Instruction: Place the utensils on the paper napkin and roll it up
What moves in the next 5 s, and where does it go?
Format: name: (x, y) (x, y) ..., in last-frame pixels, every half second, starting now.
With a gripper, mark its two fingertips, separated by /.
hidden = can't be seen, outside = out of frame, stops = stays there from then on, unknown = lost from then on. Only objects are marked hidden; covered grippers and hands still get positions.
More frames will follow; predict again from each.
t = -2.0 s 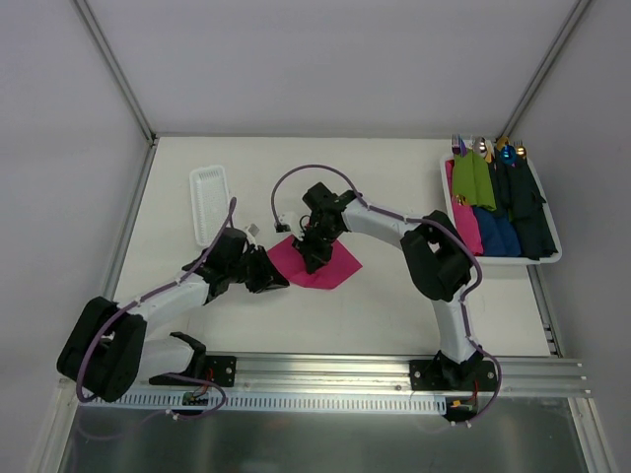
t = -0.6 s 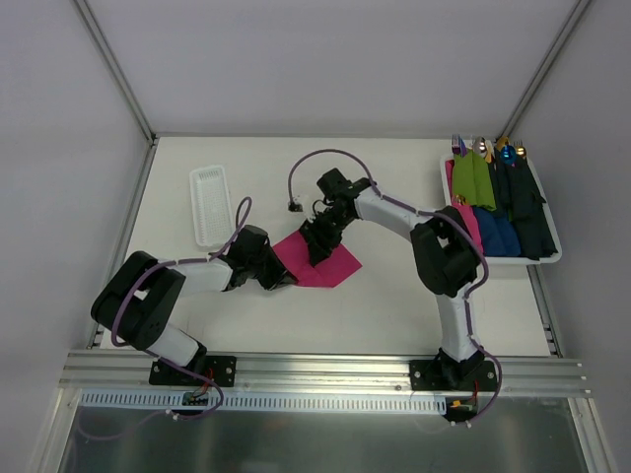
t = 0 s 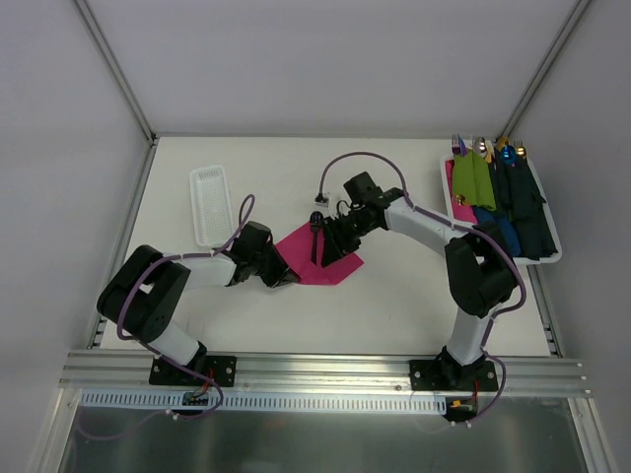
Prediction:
robot's left gripper: (299, 278)/(300, 278) (299, 278)/(300, 278) (299, 278)/(300, 278) (300, 278)/(300, 278) (301, 278)/(301, 278) (301, 278)/(301, 278) (301, 278)/(301, 278) (301, 278)/(301, 278) (301, 278)/(301, 278) (301, 278)/(302, 278) (314, 272)/(317, 271)
robot's right gripper: (322, 265)/(326, 263) (314, 275)/(317, 274) (318, 280)/(322, 279) (321, 280)/(324, 279) (319, 278)/(321, 277) (319, 289)/(321, 289) (326, 281)/(328, 282) (322, 283)/(324, 283) (321, 282)/(324, 283) (326, 282)/(328, 283) (328, 282)/(330, 284)

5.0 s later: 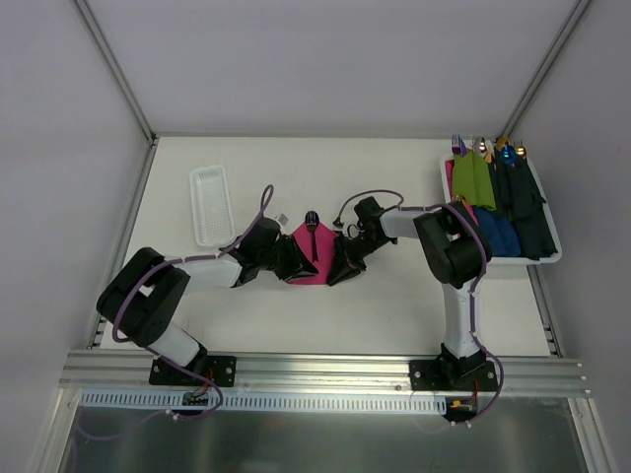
robot's left gripper: (314, 272)/(317, 271) (319, 275)/(320, 274) (318, 277)/(319, 277) (314, 282)/(315, 281) (308, 281)/(309, 280) (303, 283)/(304, 283) (290, 286)/(292, 285) (309, 269)/(311, 268) (314, 276)/(315, 276) stops

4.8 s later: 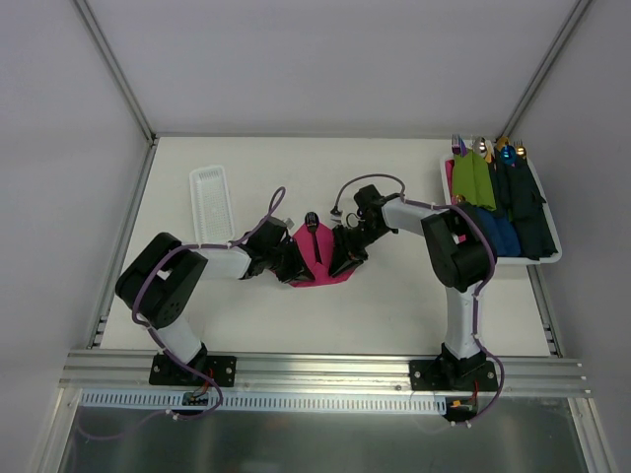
robot's left gripper: (314, 278)/(315, 278) (315, 277)/(316, 277) (327, 268)/(328, 268) stops
robot's right gripper: (329, 274)/(332, 275) (329, 277)/(332, 278) (329, 277)/(332, 278) (330, 277)/(332, 278) (330, 277)/(333, 278) (346, 247)/(358, 252) (354, 251)/(371, 256) (336, 253)/(349, 261) (342, 247)/(354, 255) (344, 237)/(352, 245) (349, 250)/(357, 256)

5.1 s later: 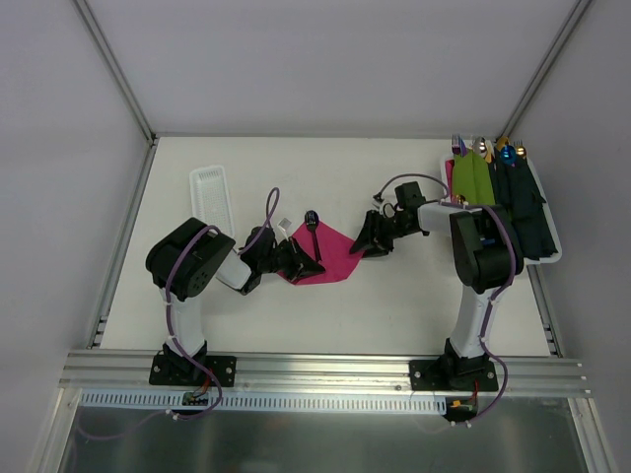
pink paper napkin: (317, 254) (314, 254) (306, 254) (306, 254) (306, 254) (306, 254) (306, 254) (303, 254) (302, 253) stops
robot's left gripper: (324, 268)/(324, 268) (324, 268)/(324, 268) (323, 268)/(324, 268) (323, 268)/(323, 268) (320, 268)/(320, 267) (313, 275)/(314, 275) (311, 276)/(311, 276) (313, 275)/(313, 275) (313, 275)/(313, 275) (311, 277)/(311, 276) (306, 267)/(307, 267)
robot's right gripper: (350, 252)/(356, 255) (346, 249)/(346, 249) (324, 246)/(324, 246) (319, 252)/(319, 252) (319, 251)/(319, 251) (319, 251)/(319, 251) (319, 251)/(319, 251) (314, 248)/(314, 248) (304, 254)/(304, 254) stops

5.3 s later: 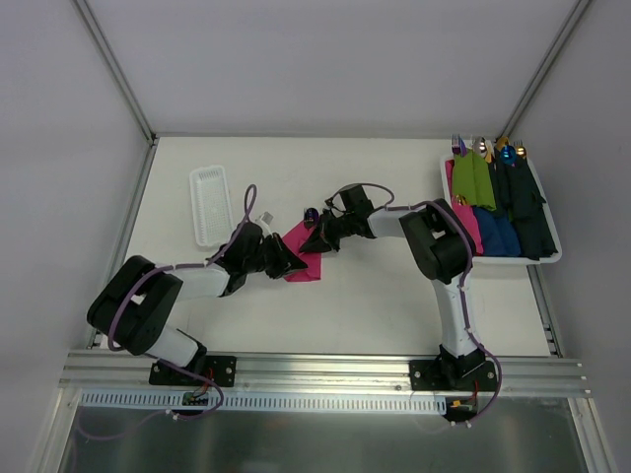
robot's left gripper: (306, 265)/(307, 265) (308, 257)/(308, 256) (302, 262)/(303, 262) (302, 263)/(303, 263) (302, 263)/(303, 263) (302, 264)/(303, 264) (303, 254)/(306, 253) (311, 270)/(313, 269) (308, 274)/(309, 274) stops
robot's right gripper: (299, 252)/(299, 252) (299, 252)/(299, 252) (293, 242)/(301, 252) (312, 225)/(313, 226) (309, 239)/(309, 239) (305, 248)/(305, 248) (304, 249)/(304, 249) (304, 249)/(304, 249) (307, 248)/(307, 248) (312, 237)/(317, 238) (320, 237)/(323, 239)

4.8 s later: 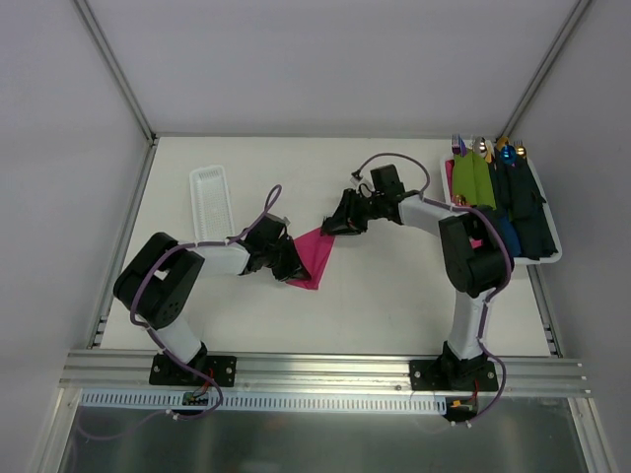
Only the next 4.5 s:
robot's left gripper: (309, 278)/(310, 278) (309, 278)/(310, 278) (302, 276)/(306, 274) (270, 266)/(279, 261) (269, 257)/(278, 251) (282, 246)/(290, 241) (284, 249)/(291, 243) (276, 253)/(282, 247) (279, 250)/(280, 249) (298, 237)/(298, 237)
robot's right gripper: (323, 230)/(327, 233) (318, 242)/(319, 244) (319, 244)/(320, 245) stops

